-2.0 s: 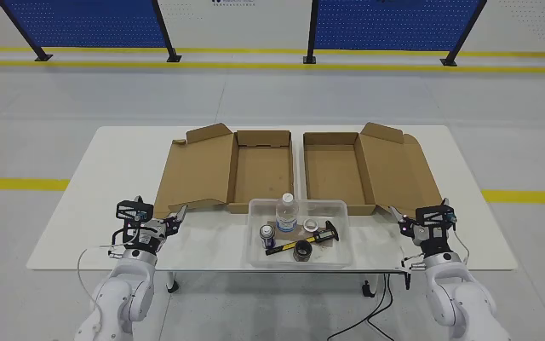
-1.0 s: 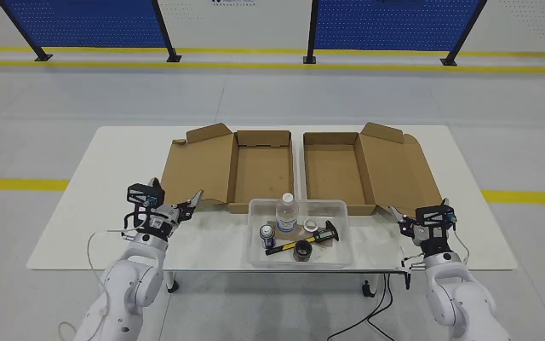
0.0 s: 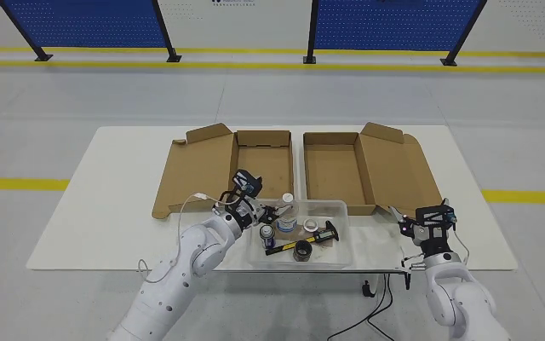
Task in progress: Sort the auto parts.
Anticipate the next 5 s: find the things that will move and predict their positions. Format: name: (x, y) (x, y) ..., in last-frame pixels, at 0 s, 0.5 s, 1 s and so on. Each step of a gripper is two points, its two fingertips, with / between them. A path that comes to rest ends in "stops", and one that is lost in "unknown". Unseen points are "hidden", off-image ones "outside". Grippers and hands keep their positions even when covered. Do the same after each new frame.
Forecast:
clear plastic water bottle: (287, 214) (287, 214) (287, 213) (287, 210) (295, 204) (297, 212) (287, 176) (267, 146) (253, 160) (254, 165) (254, 165)
robot's left gripper: (258, 181)/(293, 212) (273, 187)/(304, 215) (283, 191)/(300, 206) (282, 186)/(290, 192) (290, 168)/(297, 175) (301, 185)/(308, 194) (287, 152)/(295, 161) (263, 121)/(271, 127) (251, 138)/(259, 143) (239, 133)/(273, 154) (230, 120)/(273, 142)

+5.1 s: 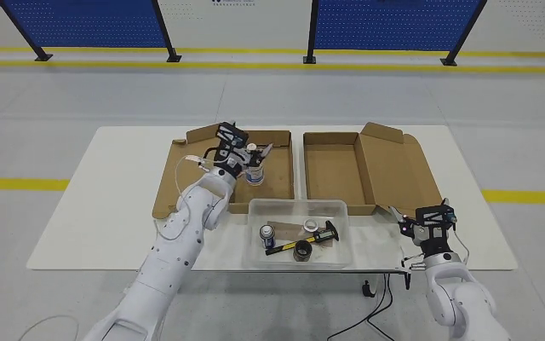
small blue spray can: (267, 237) (267, 237) (267, 237) (267, 237) (267, 237) (268, 237) (269, 234) (268, 221) (262, 216) (251, 190) (245, 180)
robot's left gripper: (232, 126)/(275, 150) (257, 189)/(284, 233) (264, 208)/(285, 255) (263, 208)/(285, 252) (264, 216)/(281, 251) (268, 226)/(278, 247) (272, 224)/(279, 239) (267, 209)/(276, 227) (259, 204)/(269, 223) (241, 164)/(254, 179) (244, 169)/(255, 181)

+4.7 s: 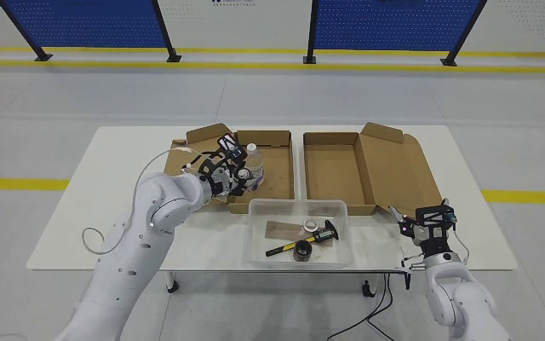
dark cylindrical part: (302, 251) (302, 251) (302, 251) (302, 251) (302, 251) (302, 251) (302, 251) (302, 251) (302, 251) (300, 244) (296, 235)
robot's left gripper: (244, 170)/(256, 183) (242, 170)/(252, 182) (240, 175)/(250, 186) (233, 160)/(259, 186) (253, 181)/(279, 217) (292, 222)/(307, 251) (297, 229)/(309, 254) (295, 235)/(305, 253) (298, 241)/(305, 255) (304, 244)/(305, 247) (302, 219)/(303, 221)

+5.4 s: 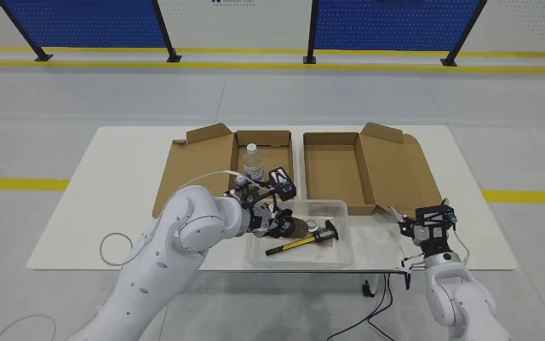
dark cylindrical part: (294, 228) (284, 212) (275, 197) (266, 184) (262, 187) stops
robot's left gripper: (290, 222)/(292, 224) (282, 185)/(283, 187) (271, 173)/(272, 175) (264, 182)/(266, 183) (259, 185)/(261, 187) (257, 186)/(261, 190) (261, 168)/(273, 183) (267, 158)/(292, 188) (222, 161)/(264, 192) (155, 199)/(211, 217) (156, 205)/(211, 223)

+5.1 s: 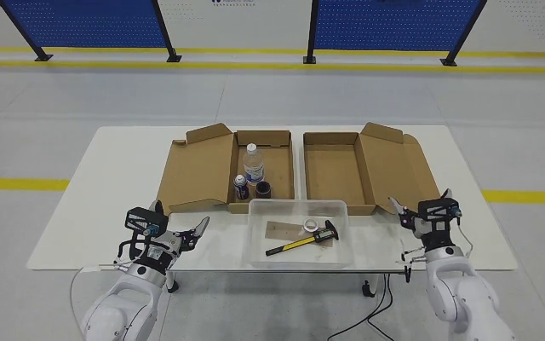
robot's right gripper: (388, 199)/(445, 192) (347, 206)/(394, 188) (333, 230)/(366, 202) (318, 194)/(356, 167) (309, 192)/(346, 166) (305, 192)/(343, 167) (308, 215)/(351, 192) (317, 220)/(355, 192) (310, 222)/(343, 191) (313, 226)/(342, 202) (316, 225)/(328, 214)

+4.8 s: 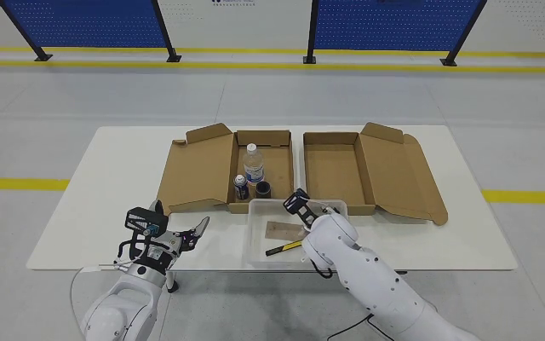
robot's right gripper: (318, 224)/(331, 213) (313, 225)/(323, 214) (311, 230)/(321, 220) (309, 227)/(318, 217) (311, 225)/(320, 216) (303, 232)/(311, 224) (298, 232)/(308, 224) (298, 235)/(308, 227) (303, 232)/(304, 231) (296, 224)/(296, 223) (283, 219)/(284, 219)

